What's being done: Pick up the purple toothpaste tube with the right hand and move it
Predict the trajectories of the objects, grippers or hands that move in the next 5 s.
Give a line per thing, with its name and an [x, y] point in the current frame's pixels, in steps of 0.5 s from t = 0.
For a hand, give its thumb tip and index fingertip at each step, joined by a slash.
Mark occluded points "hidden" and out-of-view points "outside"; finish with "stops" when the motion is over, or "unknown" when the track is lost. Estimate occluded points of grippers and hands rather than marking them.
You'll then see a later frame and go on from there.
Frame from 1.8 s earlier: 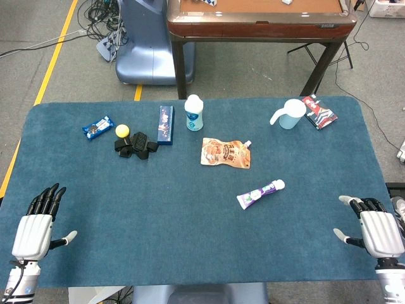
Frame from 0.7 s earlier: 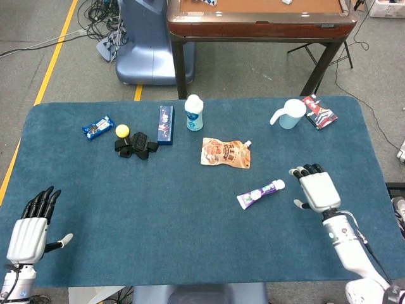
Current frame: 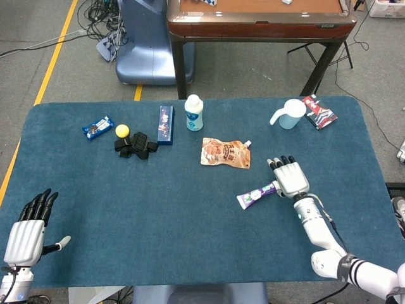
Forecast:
purple toothpaste tube: [260, 194] [247, 189] [247, 189] [248, 189] [260, 193] [268, 195] [268, 195] [262, 198] [249, 207] [243, 212] [243, 212]
right robot hand: [277, 191]/[268, 160] [260, 183]/[249, 154] [251, 208]/[233, 179] [246, 213]/[227, 186] [258, 222]/[238, 194] [277, 218]/[260, 188] [283, 208]/[270, 176] [273, 208]/[259, 177] [258, 222]/[238, 192] [254, 222]/[233, 195] [249, 222]/[229, 194]

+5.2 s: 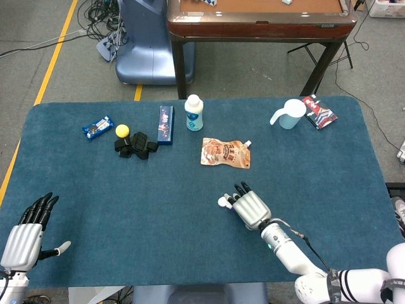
purple toothpaste tube: [243, 212] [244, 205] [247, 200] [249, 198] [249, 197] [250, 194] [249, 194] [239, 199] [216, 198] [198, 190] [194, 195]
left robot hand: [70, 242]/[58, 196] [71, 243]/[59, 197] [71, 243]/[60, 197] [72, 244]/[61, 197] [72, 244]/[61, 198] [71, 244]/[60, 198] [81, 237]/[78, 191] [105, 223]/[111, 178] [132, 211]/[139, 175] [156, 210]/[151, 188] [161, 207]/[153, 189]
right robot hand: [246, 225]/[225, 195] [244, 209]/[230, 183] [248, 208]/[236, 182] [249, 206]/[242, 183] [246, 202]/[241, 184] [248, 199]/[244, 185] [246, 200]/[242, 186] [235, 203]/[231, 189] [213, 202]/[210, 188] [195, 194]/[193, 180] [191, 200]/[189, 186]

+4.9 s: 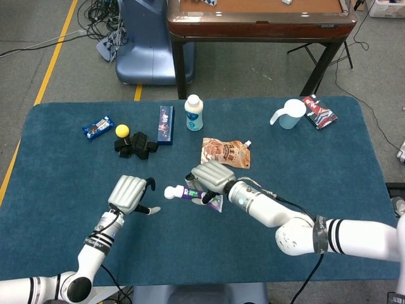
purple toothpaste tube: [195, 195] [188, 197] [191, 198] [193, 200] [197, 201] [190, 209] [174, 214] [160, 210] [154, 208] [151, 208] [150, 209]
left robot hand: [159, 208]/[153, 189] [168, 199]/[155, 187] [166, 199]/[154, 186] [167, 198]/[153, 185] [160, 190]/[148, 170] [141, 176]/[133, 167] [136, 174]/[132, 164] [150, 180]/[152, 152] [158, 181]/[158, 150] [160, 184]/[161, 152] [161, 186]/[163, 155]
right robot hand: [192, 199]/[190, 186] [185, 202]/[182, 188] [189, 203]/[186, 189] [191, 205]/[188, 191] [194, 205]/[191, 191] [188, 213]/[187, 199] [172, 219]/[172, 204] [158, 214]/[159, 200] [150, 212]/[152, 198] [145, 212]/[149, 198] [144, 212]/[147, 198]

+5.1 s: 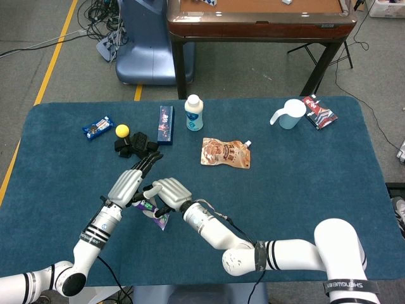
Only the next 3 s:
purple toothpaste tube: [149, 209] [148, 209] [149, 209] [169, 208] [188, 203] [195, 207] [193, 207]
left robot hand: [161, 187]/[163, 155] [160, 186]/[162, 155] [161, 185]/[162, 154] [153, 180]/[150, 151] [147, 179]/[144, 151] [139, 179]/[137, 150] [132, 178]/[130, 151]
right robot hand: [144, 212]/[147, 198] [142, 212]/[146, 198] [142, 212]/[146, 198] [163, 212]/[163, 198] [186, 208]/[180, 196] [195, 208]/[181, 186] [194, 203]/[175, 170]

